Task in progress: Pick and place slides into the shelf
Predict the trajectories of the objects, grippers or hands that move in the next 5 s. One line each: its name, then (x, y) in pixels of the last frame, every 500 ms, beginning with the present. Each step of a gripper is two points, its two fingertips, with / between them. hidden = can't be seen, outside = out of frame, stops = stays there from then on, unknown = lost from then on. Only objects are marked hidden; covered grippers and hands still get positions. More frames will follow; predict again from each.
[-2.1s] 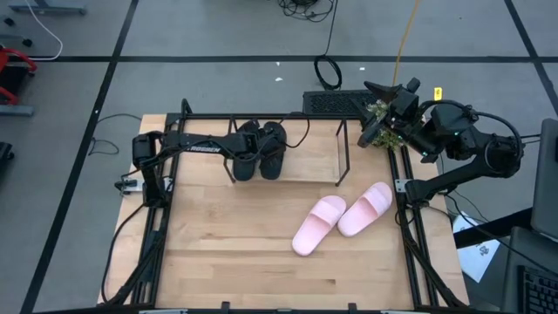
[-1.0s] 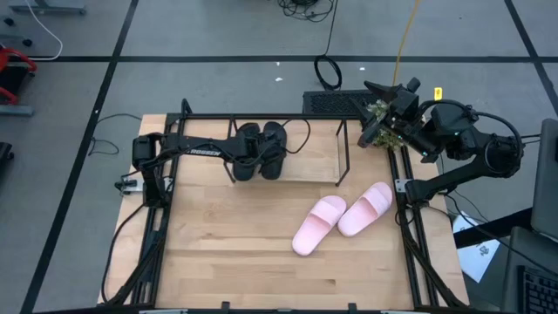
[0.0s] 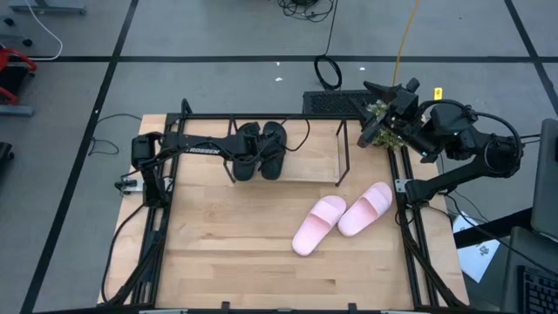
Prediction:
robot's left gripper: (266, 144)/(267, 147) (262, 144)/(263, 146) (265, 144)/(265, 145) (265, 143)/(265, 145) (264, 143)/(264, 145) (261, 141)/(262, 143) (262, 144)/(263, 146) (263, 146)/(264, 148) (262, 143)/(264, 150) (263, 132)/(267, 141) (224, 110)/(231, 119)
robot's right gripper: (350, 98)/(363, 83) (350, 98)/(363, 83) (350, 98)/(363, 83) (350, 98)/(363, 84) (350, 98)/(363, 84) (350, 98)/(363, 84) (350, 98)/(363, 84) (350, 98)/(363, 84) (350, 98)/(363, 84) (346, 102)/(359, 87) (327, 174)/(329, 158)

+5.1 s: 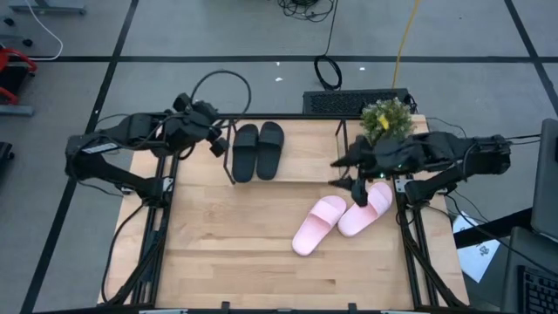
pink slide sandal: (319, 225) (319, 225) (319, 225) (319, 225) (319, 225) (319, 225) (319, 225) (319, 225) (319, 226) (319, 227) (308, 233)
robot's right gripper: (328, 183)/(330, 167) (332, 236)/(335, 221) (316, 243)/(322, 229) (324, 230)/(332, 217) (324, 230)/(332, 217) (326, 231)/(333, 218) (327, 228)/(334, 216) (326, 225)/(333, 213) (330, 226)/(338, 214) (332, 223)/(338, 214) (327, 222)/(328, 221)

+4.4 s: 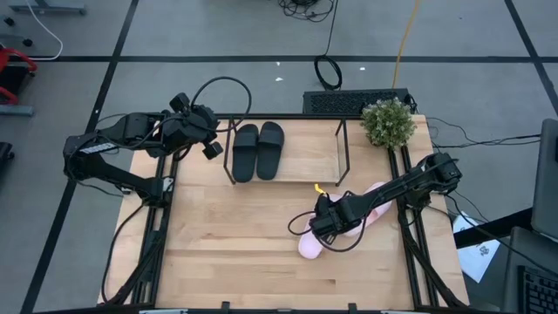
pink slide sandal: (321, 226) (310, 232) (300, 237) (294, 175) (299, 149) (299, 143) (298, 141) (299, 145) (299, 148) (298, 150) (295, 152)
robot's right gripper: (331, 224)/(339, 214) (330, 221)/(331, 220) (303, 220)/(303, 220) (299, 153)/(299, 153) (307, 129)/(307, 129) (305, 125)/(305, 125) (305, 122)/(305, 122) (306, 128)/(307, 128) (305, 134)/(306, 133) (302, 134)/(302, 133) (299, 139)/(299, 139)

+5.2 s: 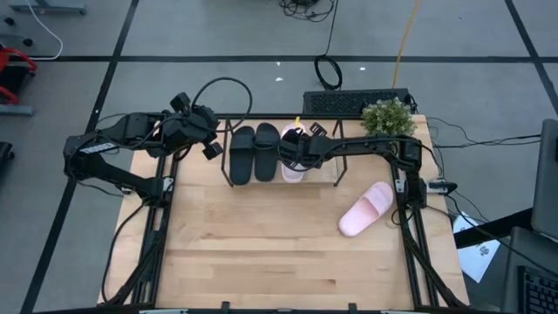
robot's right gripper: (299, 140)/(299, 140) (297, 144)/(299, 142) (294, 148)/(299, 142) (292, 151)/(299, 143) (291, 151)/(300, 141) (290, 154)/(298, 143) (289, 149)/(297, 138) (313, 191)/(318, 178) (350, 213)/(359, 202) (366, 218)/(376, 208) (370, 215)/(380, 205)

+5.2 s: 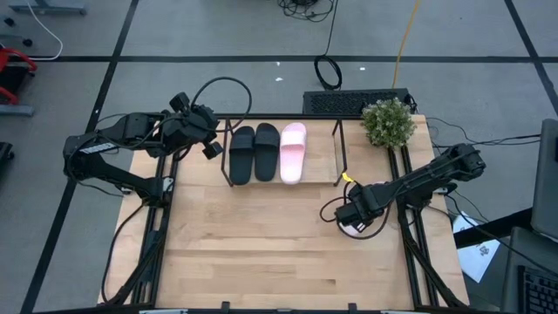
pink slide sandal: (366, 209) (366, 209) (368, 209) (369, 209) (364, 211) (348, 217) (334, 213) (326, 184) (319, 155) (316, 138) (319, 139)
robot's right gripper: (370, 214)/(380, 204) (378, 210)/(388, 201) (383, 206)/(388, 202) (383, 205)/(383, 205) (374, 200)/(374, 200) (368, 210)/(368, 210) (340, 202)/(340, 202) (325, 135)/(325, 135) (316, 127)/(316, 127) (321, 122)/(321, 122) (331, 125)/(331, 125)

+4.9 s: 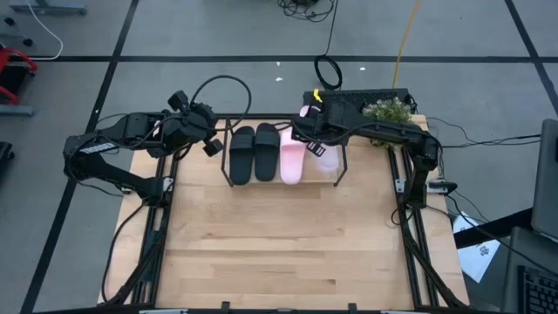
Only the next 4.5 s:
pink slide sandal: (319, 139) (316, 142) (316, 144) (322, 148) (322, 150) (321, 149) (318, 150) (322, 154) stops
robot's right gripper: (331, 124)/(331, 124) (327, 129)/(327, 129) (326, 129)/(326, 129) (334, 136)/(334, 136) (332, 137)/(332, 137) (332, 137)/(332, 137) (329, 138)/(329, 138) (333, 142)/(333, 142) (330, 142)/(330, 142) (327, 145)/(328, 144)

